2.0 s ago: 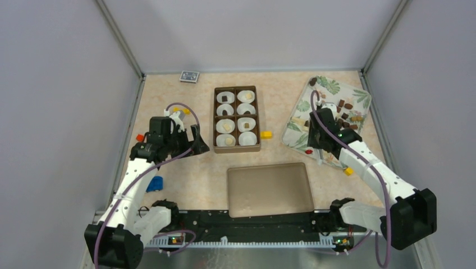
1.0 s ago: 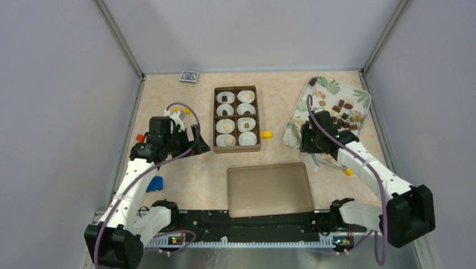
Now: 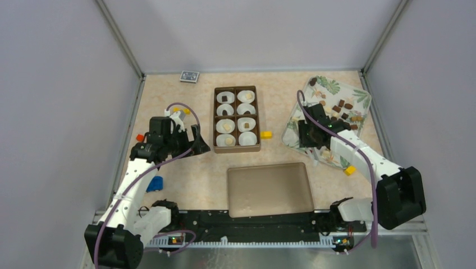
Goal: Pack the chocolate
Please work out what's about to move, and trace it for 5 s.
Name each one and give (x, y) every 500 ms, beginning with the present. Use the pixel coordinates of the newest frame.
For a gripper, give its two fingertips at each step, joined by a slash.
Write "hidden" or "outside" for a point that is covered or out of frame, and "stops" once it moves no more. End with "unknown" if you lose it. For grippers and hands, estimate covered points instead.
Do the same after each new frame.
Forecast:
metal tongs: (307, 141) (305, 140) (299, 144) (299, 142) (286, 135) (265, 145) (263, 148) (263, 148) (283, 116) (279, 103) (280, 103)
cream chocolate piece: hidden hidden hidden hidden (272, 112) (248, 125) (245, 130) (245, 138) stops
robot's left gripper: (191, 153)/(209, 148) (191, 153)/(209, 148) (192, 153)/(209, 148) (192, 152)/(209, 148) (192, 152)/(209, 148) (191, 152)/(209, 148) (191, 152)/(209, 148) (191, 152)/(209, 148) (192, 153)/(210, 148) (195, 154)/(212, 149) (198, 159)/(214, 153)
robot's right gripper: (302, 143)/(310, 143) (299, 144)/(307, 143) (295, 147)/(304, 146) (299, 147)/(304, 146) (277, 134)/(281, 132) (260, 146)/(264, 145) (259, 149)/(264, 147) (260, 148)/(263, 147) (279, 121)/(282, 120) (278, 105)/(281, 105) (273, 97)/(289, 96)

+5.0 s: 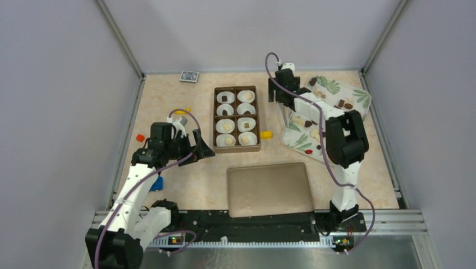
brown box lid: (269, 189) (269, 189) (269, 189) (269, 189) (269, 189) (269, 189) (269, 186) (266, 178) (258, 172) (256, 165) (254, 158)
robot's left gripper: (198, 159)/(214, 154) (199, 157)/(214, 152) (198, 158)/(214, 153) (198, 158)/(214, 153) (208, 172)/(224, 170) (220, 191)/(231, 191) (231, 185)/(231, 185) (227, 157)/(227, 157) (219, 150)/(219, 150) (215, 145)/(215, 145) (212, 138)/(212, 138)
robot's right gripper: (273, 96)/(289, 96) (285, 111)/(294, 111) (282, 127)/(288, 127) (271, 125)/(280, 124) (283, 149)/(294, 148) (290, 154)/(301, 154) (291, 152)/(302, 152) (283, 145)/(294, 139) (266, 153)/(276, 141) (259, 173)/(263, 161) (258, 175)/(259, 173)

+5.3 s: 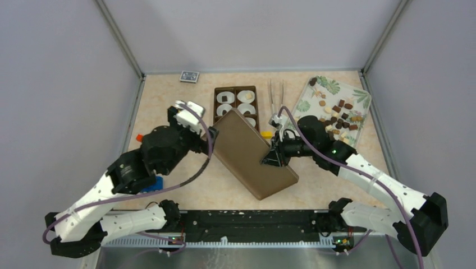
brown box lid: (252, 154) (252, 127) (247, 120) (247, 121) (248, 123) (246, 119) (240, 114) (230, 118) (241, 125) (247, 130) (251, 134)
robot's left gripper: (193, 118)/(217, 131) (220, 118)/(242, 124) (231, 109)/(252, 107) (233, 103)/(256, 97) (234, 109)/(250, 105) (233, 108)/(237, 107) (230, 102)/(233, 102) (225, 87)/(228, 87) (236, 95)/(238, 97) (239, 99)/(240, 101) (241, 99)/(242, 101)
robot's right gripper: (260, 161)/(261, 159) (262, 134)/(263, 132) (260, 130)/(262, 129) (255, 135)/(258, 134) (256, 136)/(258, 135) (257, 133)/(260, 132) (238, 141)/(259, 127) (245, 167)/(259, 143) (273, 132)/(282, 122) (274, 149)/(273, 134) (269, 150)/(267, 145)

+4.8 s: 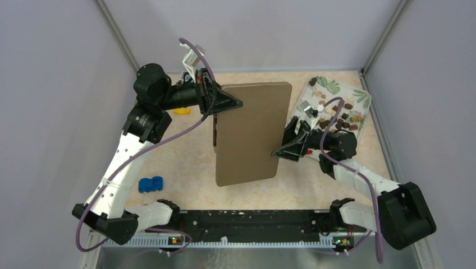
brown box lid: (251, 133) (249, 135) (253, 132) (271, 122) (290, 117) (292, 119) (287, 116) (281, 113) (271, 109) (251, 116) (238, 121)
brown chocolate box with paper cups: (237, 120) (237, 120) (237, 120) (237, 120) (237, 120) (237, 120) (237, 124) (236, 130) (234, 137) stops
cream chocolate piece: hidden hidden hidden hidden (245, 139) (245, 139) (245, 144) (244, 151) (243, 159) stops
robot's left gripper: (241, 99)/(242, 101) (240, 99)/(241, 101) (215, 81)/(232, 84) (188, 92)/(206, 84) (205, 122)/(213, 120) (211, 127)/(215, 126) (214, 127)/(214, 127) (213, 138)/(213, 138) (207, 135)/(215, 134) (190, 125)/(204, 121) (190, 133)/(205, 128)
robot's right gripper: (271, 152)/(267, 143) (269, 150)/(268, 148) (267, 133)/(267, 132) (277, 126)/(278, 125) (298, 118)/(299, 117) (298, 120)/(299, 119) (296, 119)/(298, 118) (287, 112)/(289, 112) (280, 109)/(281, 109) (259, 112)/(259, 113) (243, 110)/(244, 112)

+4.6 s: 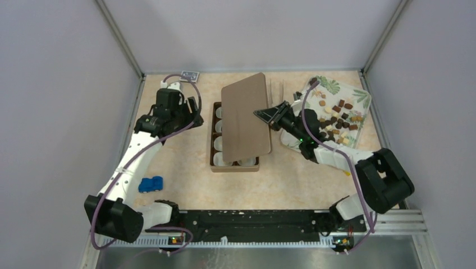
brown box lid: (245, 119) (235, 122) (231, 122) (231, 125) (232, 129) stops
robot's left gripper: (187, 124)/(202, 120) (192, 136)/(206, 131) (195, 140)/(208, 135) (196, 142)/(209, 136) (197, 142)/(210, 137) (199, 147)/(211, 142) stops
robot's right gripper: (254, 112)/(255, 113) (241, 112)/(241, 113) (241, 114)/(241, 115) (241, 118)/(242, 119) (242, 121)/(243, 122) (244, 125)/(245, 126) (243, 125)/(244, 127) (241, 130)/(241, 131) (240, 127)/(241, 128) stops

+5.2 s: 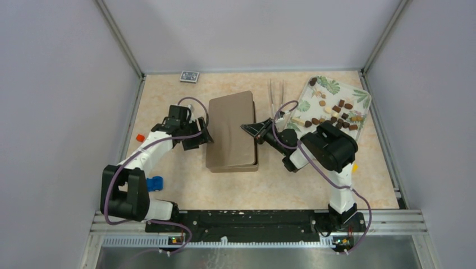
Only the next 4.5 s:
robot's left gripper: (199, 146)/(213, 141) (201, 147)/(214, 142) (200, 144)/(214, 139) (204, 145)/(217, 140) (206, 145)/(218, 140) (206, 145)/(219, 139) (207, 146)/(220, 140) (210, 141)/(223, 136) (213, 138)/(225, 134) (214, 135)/(226, 130)
robot's right gripper: (242, 125)/(242, 126) (243, 125)/(244, 126) (244, 124)/(244, 125) (243, 123)/(244, 124) (244, 121)/(246, 124) (245, 117)/(252, 122) (253, 116)/(264, 120) (254, 121)/(265, 125) (260, 131)/(264, 133) (252, 137)/(262, 137)

